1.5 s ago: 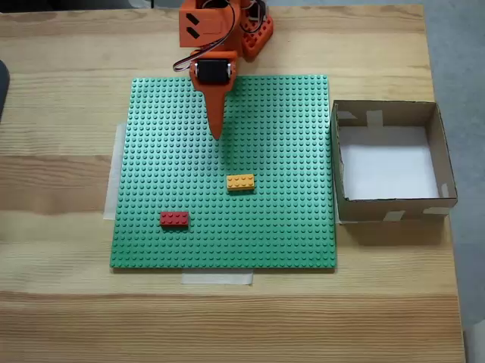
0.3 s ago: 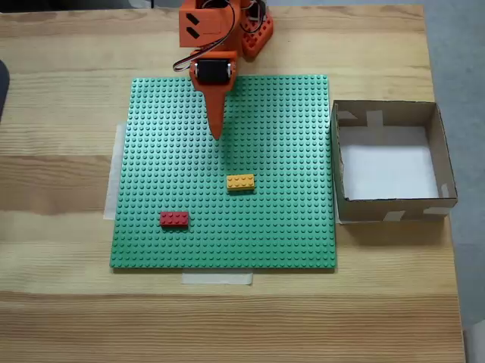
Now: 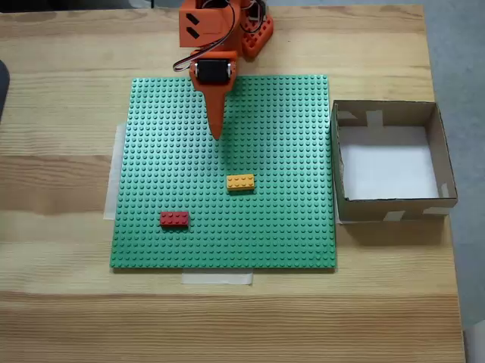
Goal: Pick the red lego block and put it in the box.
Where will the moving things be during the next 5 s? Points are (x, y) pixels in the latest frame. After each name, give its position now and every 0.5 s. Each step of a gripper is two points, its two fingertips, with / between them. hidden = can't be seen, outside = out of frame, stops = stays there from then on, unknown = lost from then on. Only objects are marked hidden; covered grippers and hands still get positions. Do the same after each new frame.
gripper: (216, 142)/(216, 142) (216, 142)/(216, 142) (216, 142)/(216, 142) (216, 142)/(216, 142) (216, 142)/(216, 142) (216, 142)/(216, 142) (216, 142)/(216, 142) (216, 142)/(216, 142) (216, 142)/(215, 143) (202, 114)/(201, 116) (183, 114)/(178, 127)

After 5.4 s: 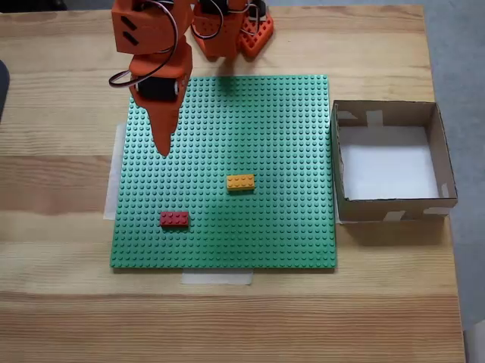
gripper: (172, 138)/(165, 154) (175, 154)/(167, 177) (174, 174)/(164, 205) (169, 181)/(161, 206) (170, 197)/(164, 218) (170, 205)/(165, 224) (168, 214)/(164, 231) (163, 218)/(159, 234) (159, 219)/(155, 233) (173, 214)/(168, 233) (180, 214)/(174, 240)

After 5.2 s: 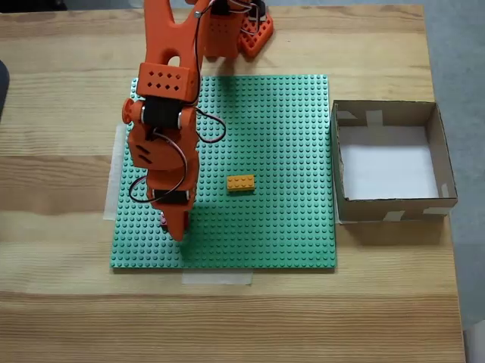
red lego block: (174, 219) (174, 218) (208, 181) (251, 134) (294, 88) (331, 103) (367, 134) (384, 152) (389, 163) (398, 172) (400, 173)
gripper: (184, 217)/(179, 241) (181, 218)/(179, 227) (170, 193)/(167, 200) (187, 123)/(184, 127) (290, 87)/(294, 89) (370, 70)/(378, 72) (390, 125)/(398, 130) (378, 152)/(387, 158) (394, 161)/(402, 166) (397, 160)/(417, 171) (405, 113)/(433, 117)

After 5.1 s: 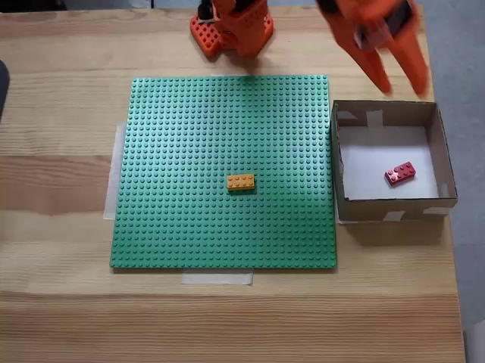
gripper: (393, 92)/(418, 92) (277, 61)/(282, 58) (179, 82)/(179, 82) (168, 80)/(168, 80) (181, 88)/(180, 88) (185, 93)/(185, 93) (191, 101)/(191, 101) (199, 116)/(199, 116) (209, 134)/(209, 134) (211, 146)/(211, 146) (216, 145)/(216, 145)

